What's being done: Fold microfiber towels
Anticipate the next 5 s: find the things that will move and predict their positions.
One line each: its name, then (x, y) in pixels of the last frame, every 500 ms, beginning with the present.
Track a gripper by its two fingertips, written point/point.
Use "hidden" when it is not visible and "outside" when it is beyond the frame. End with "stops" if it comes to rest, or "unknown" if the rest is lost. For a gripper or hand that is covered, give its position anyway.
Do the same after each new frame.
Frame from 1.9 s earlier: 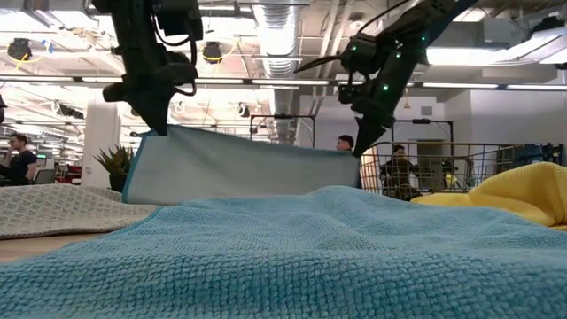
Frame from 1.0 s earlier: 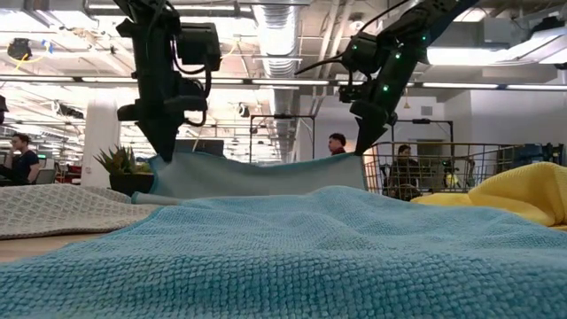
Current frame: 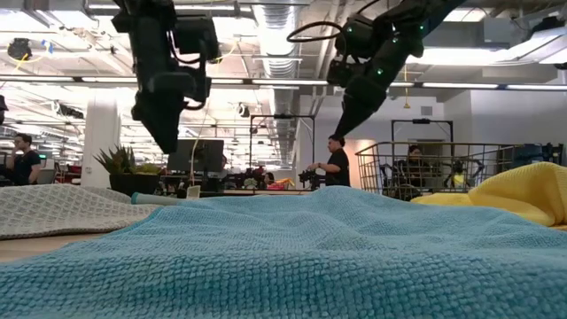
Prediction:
robot's left gripper: (169, 153)/(172, 151) (165, 149)/(162, 149) (170, 171)/(168, 174) (167, 180)/(166, 184) (168, 184)/(169, 189) (169, 192)/(171, 196) (167, 194)/(169, 198) (164, 197)/(165, 202) (159, 200)/(160, 202) (160, 201)/(160, 201) (176, 177)/(176, 177)
robot's right gripper: (336, 138)/(336, 139) (336, 137)/(336, 139) (335, 113)/(334, 117) (337, 98)/(336, 103) stops

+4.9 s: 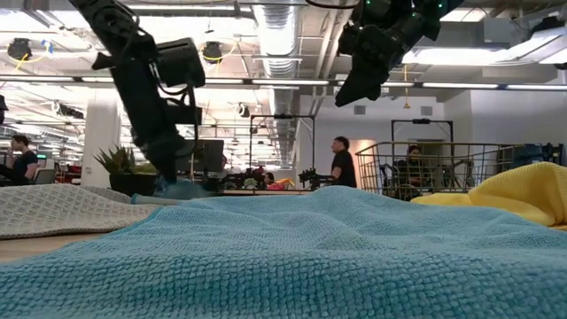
robot's left gripper: (174, 180)/(174, 180) (172, 176)/(172, 176) (172, 177)/(172, 177) (172, 177)/(172, 177) (172, 178)/(172, 178) (166, 179)/(166, 179) (170, 178)/(171, 178) (175, 175)/(182, 177) (187, 175)/(192, 175) (184, 176)/(189, 176) (181, 178)/(184, 177)
robot's right gripper: (337, 100)/(337, 105) (337, 100)/(337, 105) (329, 108)/(327, 112) (316, 148)/(315, 149) (340, 187)/(338, 186) (343, 188)/(340, 186) (335, 184)/(332, 182) (339, 186)/(336, 184) (345, 204)/(343, 203) (355, 210)/(351, 209) (352, 193)/(349, 192)

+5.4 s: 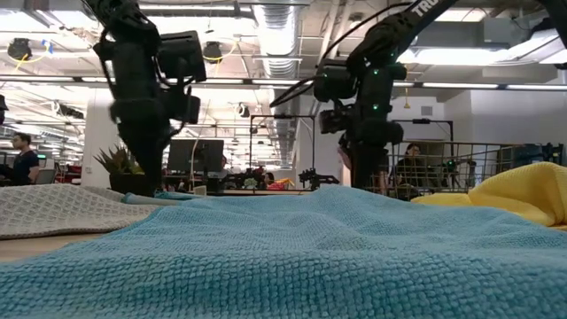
robot's left gripper: (157, 184)/(154, 183) (165, 191)/(159, 194) (165, 195)/(160, 198) (150, 208)/(144, 213) (148, 211)/(147, 212) (158, 192)/(158, 192) (189, 164)/(189, 164) (203, 152)/(203, 152) (183, 166)/(183, 166) (163, 183)/(163, 183) (155, 192)/(155, 193)
robot's right gripper: (359, 189)/(355, 188) (362, 189)/(358, 189) (360, 189)/(357, 189) (360, 189)/(357, 189) (360, 189)/(356, 189) (359, 189)/(356, 189) (355, 151)/(353, 152) (353, 124)/(352, 125) stops

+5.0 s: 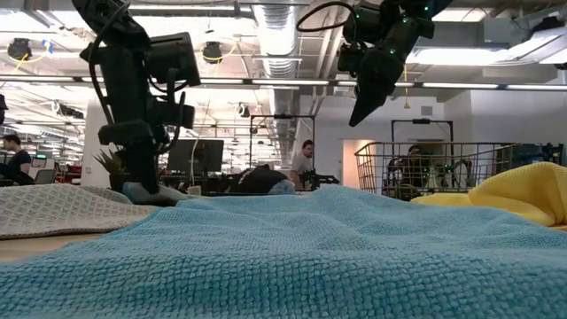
gray microfiber towel with teal trim: (245, 198) (244, 199) (243, 199) (243, 199) (243, 199) (244, 199) (244, 199) (245, 198) (245, 198) (245, 198) (264, 200)
robot's left gripper: (155, 192)/(155, 193) (155, 192)/(152, 194) (147, 199)/(144, 201) (141, 206)/(140, 207) (166, 178)/(166, 178) (152, 188)/(152, 188) (158, 188)/(156, 190) (184, 169)/(184, 169) (178, 192)/(180, 193) (181, 194)/(183, 195) (207, 209)/(210, 211)

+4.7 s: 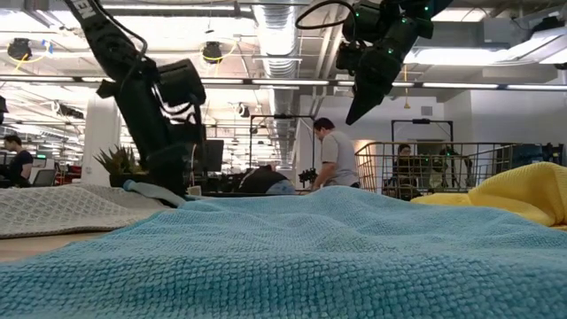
gray microfiber towel with teal trim: (245, 198) (274, 201) (278, 201) (278, 201) (278, 201) (278, 201) (278, 199) (278, 197) (282, 192) (286, 187) (292, 180)
robot's left gripper: (180, 206)/(182, 208) (215, 207)/(218, 209) (190, 181)/(187, 182) (174, 199)/(166, 201) (173, 203)/(166, 208) (166, 208)/(165, 208) (159, 191)/(159, 191) (203, 163)/(203, 163) (245, 144)/(245, 144) (271, 125)/(271, 125) (305, 131)/(305, 131)
robot's right gripper: (348, 121)/(348, 123) (350, 122)/(349, 124) (352, 124)/(351, 126) (351, 123)/(351, 126) (351, 123)/(350, 126) (351, 123)/(350, 126) (351, 123)/(350, 126) (352, 123)/(352, 125) (355, 99)/(355, 102) (361, 87)/(361, 90) (367, 90)/(367, 93)

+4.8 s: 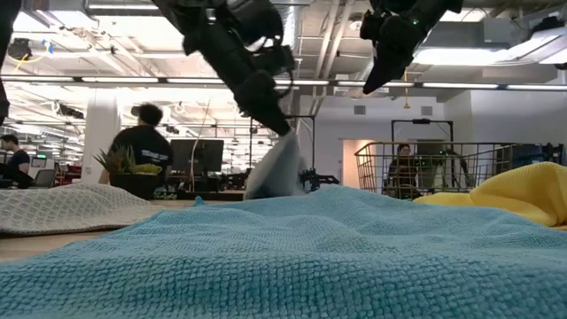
gray microfiber towel with teal trim: (289, 183) (298, 174) (302, 172) (307, 175) (316, 178) (326, 179) (338, 183) (345, 184) (346, 187) (346, 192) (346, 197)
robot's left gripper: (293, 139)/(293, 139) (306, 108)/(306, 108) (317, 126)/(317, 126) (323, 120)/(323, 120) (343, 117)/(343, 117) (349, 135)/(349, 135) (369, 143)/(369, 143) (375, 145)/(376, 144) (372, 144)/(382, 138) (373, 135)/(382, 131) (320, 188)/(327, 187)
robot's right gripper: (365, 90)/(365, 93) (371, 87)/(370, 91) (372, 87)/(371, 90) (374, 88)/(373, 92) (377, 89)/(376, 93) (379, 91)/(378, 94) (380, 91)/(379, 95) stops

